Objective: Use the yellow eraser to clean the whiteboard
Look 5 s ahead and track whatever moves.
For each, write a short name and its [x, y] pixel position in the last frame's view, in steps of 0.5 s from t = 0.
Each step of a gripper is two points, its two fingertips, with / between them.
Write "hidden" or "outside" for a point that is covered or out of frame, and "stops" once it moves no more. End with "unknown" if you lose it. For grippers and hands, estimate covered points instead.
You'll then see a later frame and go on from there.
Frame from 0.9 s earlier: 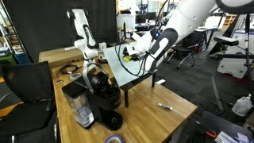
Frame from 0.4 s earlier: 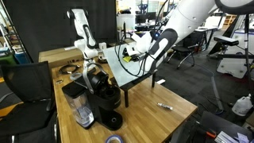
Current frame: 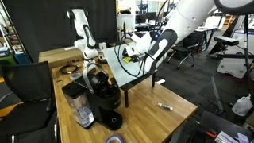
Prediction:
yellow eraser: [127, 60] [125, 61] [126, 64] [130, 68] [131, 69] [134, 72] [137, 76] [141, 80] [142, 83] [149, 83] [150, 83]
gripper: [123, 58]/[128, 61] [122, 60]/[127, 63] [122, 62]/[127, 65] [127, 67]/[132, 70] [127, 68]/[133, 70] [127, 68]/[133, 70] [134, 70]/[139, 73] [138, 78]/[143, 82] [141, 81]/[145, 86] [146, 80]/[149, 86] [151, 79]/[152, 85]

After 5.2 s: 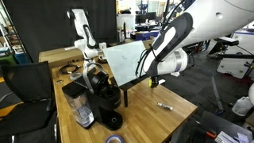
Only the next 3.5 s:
yellow eraser: [151, 83] [155, 90] [158, 98] [158, 105] [156, 108] [155, 110] stops
gripper: [152, 80]/[153, 86] [155, 86]/[156, 92] [159, 95]/[159, 101] [157, 102]/[158, 108] [155, 106]/[156, 111] [153, 105]/[155, 113] [155, 103]/[158, 114] [156, 100]/[160, 112]

